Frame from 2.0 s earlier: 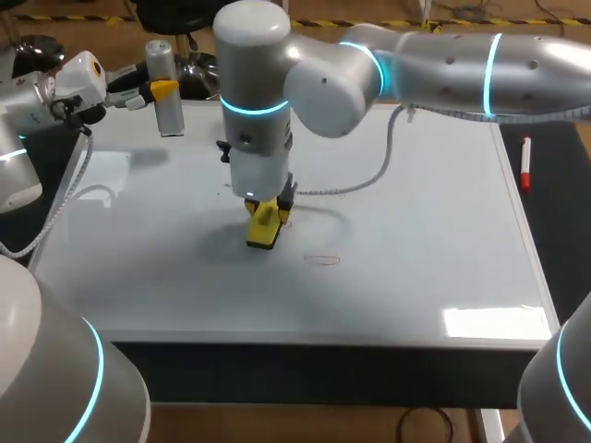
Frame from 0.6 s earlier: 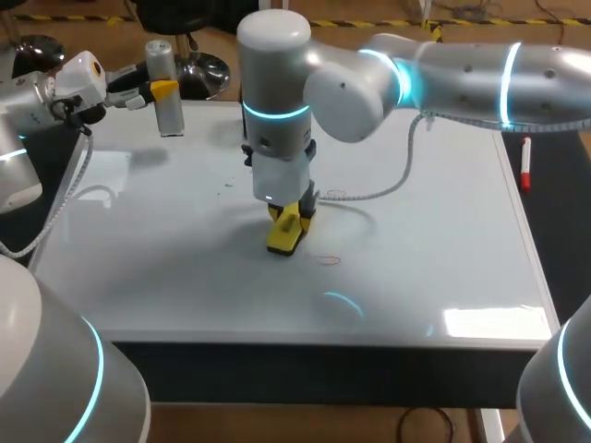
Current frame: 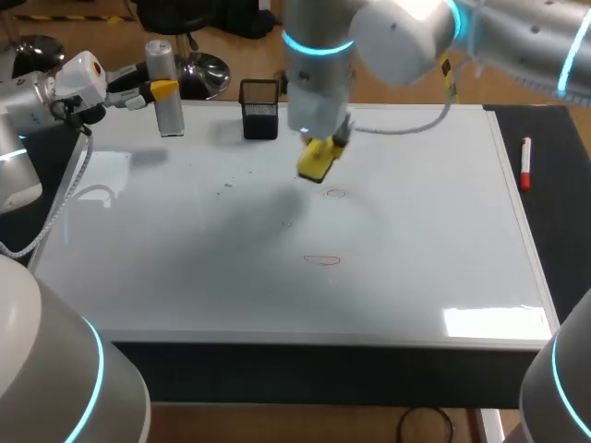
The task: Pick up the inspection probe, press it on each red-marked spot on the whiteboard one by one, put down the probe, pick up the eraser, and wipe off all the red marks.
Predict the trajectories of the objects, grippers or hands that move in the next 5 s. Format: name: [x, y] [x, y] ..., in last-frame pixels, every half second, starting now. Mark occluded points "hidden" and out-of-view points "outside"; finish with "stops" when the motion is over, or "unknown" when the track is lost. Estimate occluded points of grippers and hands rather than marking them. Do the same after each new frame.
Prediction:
gray inspection probe: [164, 89] [164, 89] [164, 89] [164, 89] [178, 93] [214, 105] [249, 117] [284, 129] [319, 142] [344, 153] [344, 156]
yellow whiteboard eraser: [319, 159] [390, 135] [417, 125] [444, 115] [460, 109] stops
robot's left gripper: [168, 72] [168, 72] [168, 72] [168, 72] [168, 72] [182, 80] [243, 96] [299, 114] [341, 128] [355, 138] [354, 142]
robot's right gripper: [324, 150] [396, 131] [457, 113] [471, 107] stops

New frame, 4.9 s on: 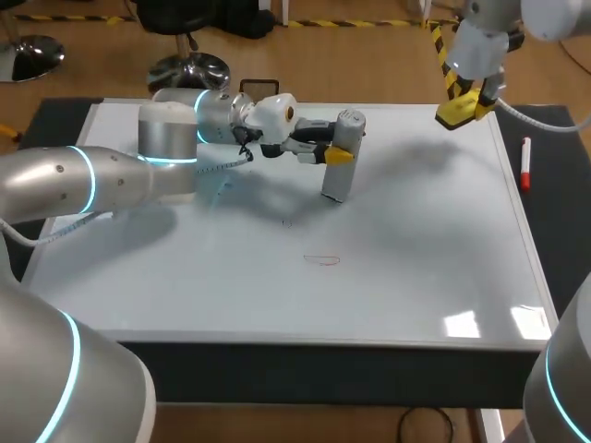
gray inspection probe: [344, 156] [344, 155] [342, 155] [339, 145] [309, 126] [267, 110] [219, 101] [190, 101] [179, 103] stops
yellow whiteboard eraser: [460, 109] [460, 109] [460, 109] [460, 109] [460, 109] [460, 109] [460, 109] [460, 109] [454, 112] [438, 121] [409, 131]
robot's left gripper: [353, 142] [353, 143] [351, 144] [349, 132] [319, 110] [273, 93] [221, 86] [190, 86] [182, 88] stops
robot's right gripper: [471, 107] [471, 107] [471, 107] [471, 107] [471, 107] [471, 107] [471, 107] [471, 107] [471, 107] [464, 111] [415, 128]

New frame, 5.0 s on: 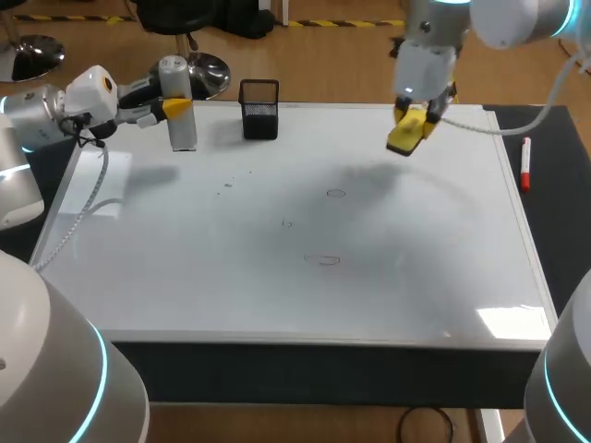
yellow whiteboard eraser: [409, 131] [355, 168] [324, 186] [321, 193] [324, 197] [334, 200] [347, 203] [356, 195] [356, 171] [374, 147] [402, 122]
robot's right gripper: [415, 128] [359, 164] [327, 181] [323, 186] [327, 190] [336, 194] [352, 198] [367, 198] [364, 156] [377, 142] [414, 119]

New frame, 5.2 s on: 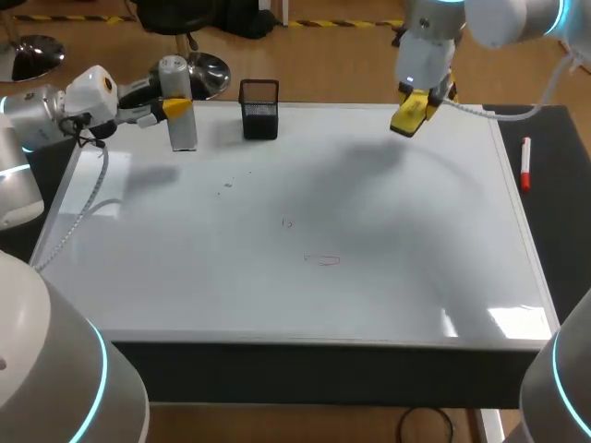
gray inspection probe: [178, 103] [178, 103] [178, 103] [185, 108] [220, 132] [254, 156] [309, 187] [330, 203] [330, 211] [330, 218] [327, 220]
robot's left gripper: [182, 88] [182, 88] [182, 88] [182, 88] [203, 101] [256, 140] [322, 171] [340, 190] [340, 201] [340, 206] [337, 209]

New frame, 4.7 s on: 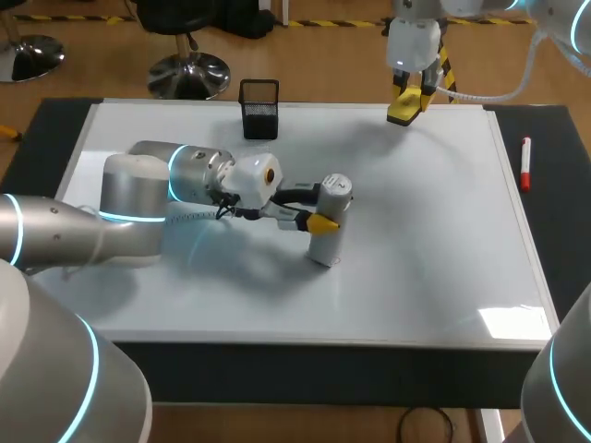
gray inspection probe: [330, 221] [326, 220] [325, 221] [317, 194] [278, 162] [233, 139] [199, 128] [188, 123] stops
yellow whiteboard eraser: [407, 105] [407, 105] [407, 105] [407, 105] [407, 105] [407, 105] [407, 105] [407, 105] [405, 107] [392, 124] [368, 158]
robot's left gripper: [340, 208] [336, 210] [335, 211] [329, 187] [287, 148] [233, 123] [201, 110] [189, 107] stops
robot's right gripper: [414, 102] [414, 102] [414, 102] [414, 102] [414, 102] [414, 102] [414, 102] [414, 102] [414, 102] [399, 117] [372, 153]

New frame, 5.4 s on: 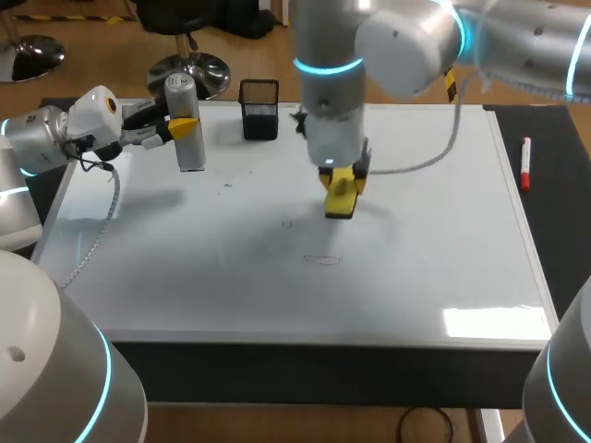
yellow whiteboard eraser: [342, 192] [311, 227] [303, 247] [301, 251] [302, 251] [317, 252] [336, 256] [345, 255] [340, 255] [318, 260] [302, 264]
robot's right gripper: [346, 187] [312, 223] [306, 240] [303, 243] [307, 243] [322, 243] [340, 249] [356, 251] [340, 237] [314, 242] [304, 256]

